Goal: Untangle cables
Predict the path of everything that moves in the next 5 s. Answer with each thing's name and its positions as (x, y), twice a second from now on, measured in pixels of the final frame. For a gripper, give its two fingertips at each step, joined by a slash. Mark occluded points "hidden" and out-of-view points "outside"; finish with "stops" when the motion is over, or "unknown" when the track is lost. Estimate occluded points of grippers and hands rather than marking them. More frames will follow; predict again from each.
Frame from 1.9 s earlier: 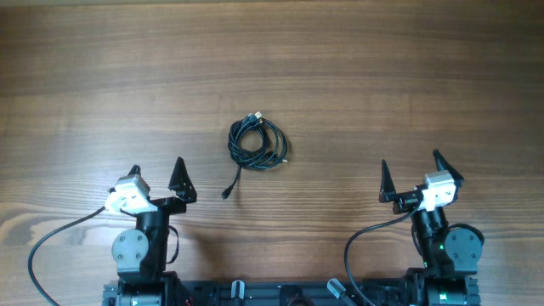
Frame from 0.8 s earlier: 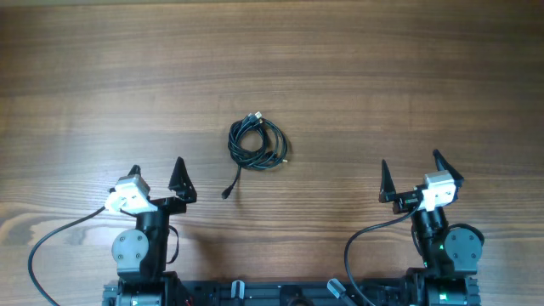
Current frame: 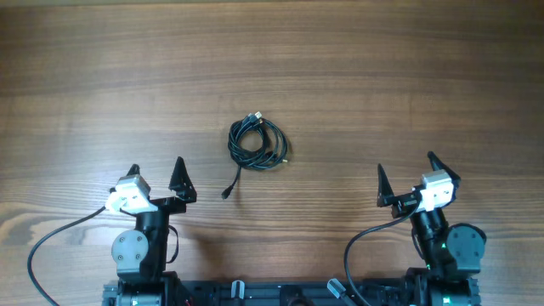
tangled black cables: (257, 146) (257, 146) (257, 146) (257, 146) (257, 146) (257, 146) (257, 146) (258, 143) (266, 129) (275, 115) (263, 108)
robot's left gripper: (138, 165)/(179, 158) (135, 164)/(177, 157) (125, 147)/(170, 139) (141, 107)/(185, 97) (154, 106)/(195, 96) (188, 126)/(211, 112) (215, 145)/(232, 134) (223, 151)/(238, 142) (232, 151)/(233, 151) (250, 120)/(252, 119) (245, 117)/(246, 116)
robot's right gripper: (380, 165)/(428, 153) (378, 166)/(426, 151) (383, 147)/(432, 131) (380, 127)/(426, 110) (378, 105)/(419, 103) (372, 107)/(409, 113) (370, 110)/(406, 117) (370, 111)/(406, 118) (370, 111)/(406, 118) (366, 104)/(400, 110) (297, 106)/(325, 108)

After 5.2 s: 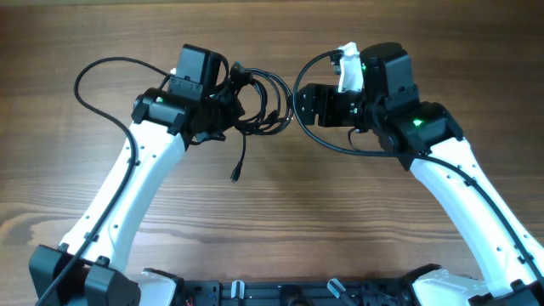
tangled black cables: (258, 105) (258, 106) (259, 104) (255, 98) (248, 94) (243, 93) (241, 93) (239, 96) (240, 96) (235, 95) (251, 106)
robot's left gripper: (233, 114)/(234, 114) (231, 115)/(232, 114) (243, 107)/(245, 106) (216, 81)/(217, 80) (226, 61)/(226, 61) (208, 70)/(209, 69) (221, 74)/(221, 73) (221, 74)/(221, 74) (225, 70)/(225, 70) (204, 69)/(204, 69) (204, 100)/(205, 100)
robot's right gripper: (289, 100)/(317, 101) (273, 109)/(297, 111) (294, 112)/(298, 113) (279, 107)/(286, 108) (272, 110)/(295, 111) (279, 101)/(305, 101) (268, 102)/(287, 103) (253, 108)/(270, 111) (257, 114)/(258, 114) (263, 110)/(264, 110) (282, 119)/(283, 119)

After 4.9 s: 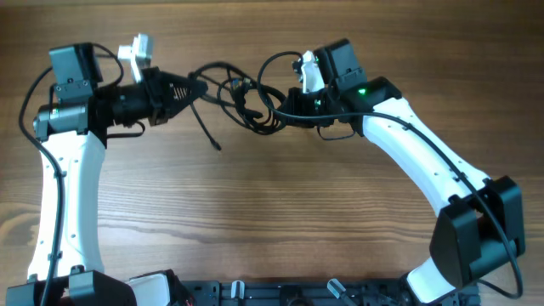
tangled black cables: (246, 102) (268, 113) (273, 95) (265, 85) (261, 89) (269, 112) (277, 134) (276, 134) (276, 134) (280, 136) (272, 127)
robot's left gripper: (204, 88)/(204, 88) (235, 129)/(235, 129) (235, 75)/(235, 75) (216, 21)/(216, 20) (199, 77)/(199, 77) (218, 125)/(218, 125) (222, 127)/(250, 117) (247, 115)/(265, 115) (268, 116)/(282, 117) (282, 123)/(282, 123) (283, 95)/(283, 95)
robot's right gripper: (279, 116)/(280, 116) (306, 120)/(307, 120) (307, 113)/(307, 113) (312, 115)/(313, 115) (322, 120)/(323, 120) (330, 113)/(331, 113) (318, 110)/(349, 112) (324, 109)/(355, 111) stops

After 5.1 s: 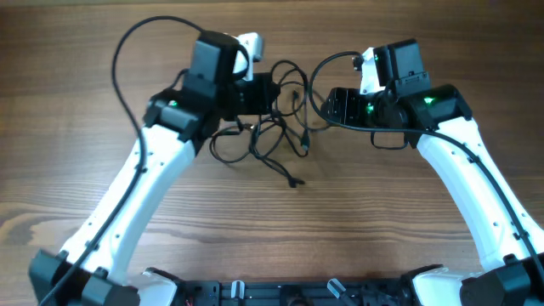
tangled black cables: (270, 126) (270, 115) (269, 114) (258, 133) (255, 138) (251, 137) (253, 131) (263, 124) (272, 122) (280, 120) (287, 134)
robot's left gripper: (278, 90)/(278, 90) (272, 53)/(272, 53) (262, 53)/(262, 53) (249, 66)/(250, 66) (240, 82)/(240, 82) (232, 77)/(232, 77) (231, 76)/(231, 76) (200, 35)/(200, 35) (182, 80)/(182, 80) (210, 90)/(210, 90) (224, 109)/(253, 104)
robot's right gripper: (324, 109)/(356, 111) (324, 110)/(356, 112) (324, 110)/(356, 112) (324, 110)/(356, 112) (321, 110)/(353, 113) (275, 121)/(297, 113) (265, 127)/(271, 126) (301, 118)/(301, 118) (286, 132)/(286, 132) (303, 95)/(303, 95) (316, 120)/(316, 120)

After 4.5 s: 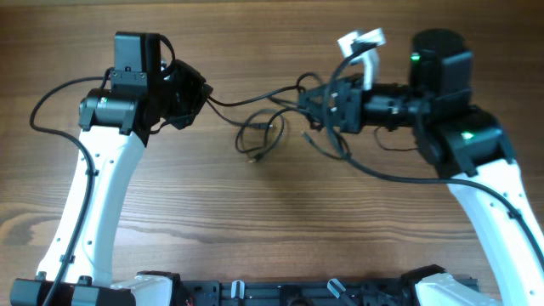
tangled black cables: (280, 120) (287, 134) (291, 146) (284, 146) (285, 140) (285, 140) (286, 141) (288, 142) stops
robot's left gripper: (210, 90)/(210, 90) (224, 109)/(253, 104) (248, 126)/(273, 126) (284, 127)/(306, 128) (304, 135)/(317, 137) (317, 137)/(325, 139) (322, 138)/(322, 138) (318, 136)/(318, 136) (323, 138)/(334, 141) (329, 141)/(331, 141) (329, 140)/(329, 140)
robot's right gripper: (303, 95)/(303, 95) (316, 120)/(316, 120) (312, 131)/(320, 133) (311, 129)/(312, 129) (315, 118)/(316, 118) (314, 118)/(315, 118) (317, 117)/(318, 117) (331, 122)/(331, 122) (332, 122)/(332, 122) (333, 122)/(333, 122) (332, 121)/(339, 123)

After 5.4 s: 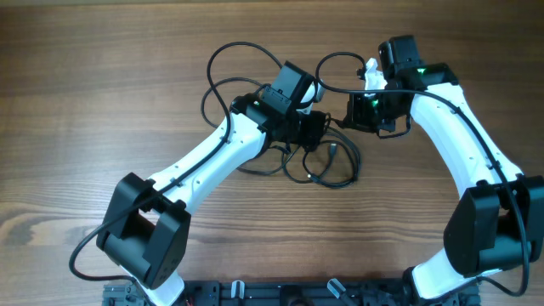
tangled black cables: (292, 145) (280, 127) (284, 132) (288, 135) (288, 134) (281, 135) (260, 139) (256, 146) (254, 152) (258, 156) (257, 156)
robot's left gripper: (321, 134)/(321, 134) (316, 113)/(316, 113) (309, 118)/(310, 118) (298, 98)/(298, 98) (309, 85)/(309, 86) (301, 67)/(301, 67) (252, 103)/(252, 103) (247, 130)/(247, 130) (233, 134)/(271, 131) (240, 148)/(258, 142) (269, 147)/(288, 144)
robot's right gripper: (345, 123)/(346, 124) (320, 106)/(329, 109) (337, 90)/(343, 93) (322, 96)/(328, 99) (304, 86)/(314, 90) (340, 81)/(351, 88) (340, 94)/(353, 100) (308, 112)/(321, 114) (307, 112)/(322, 114) (307, 113)/(324, 115) (309, 114)/(328, 116)

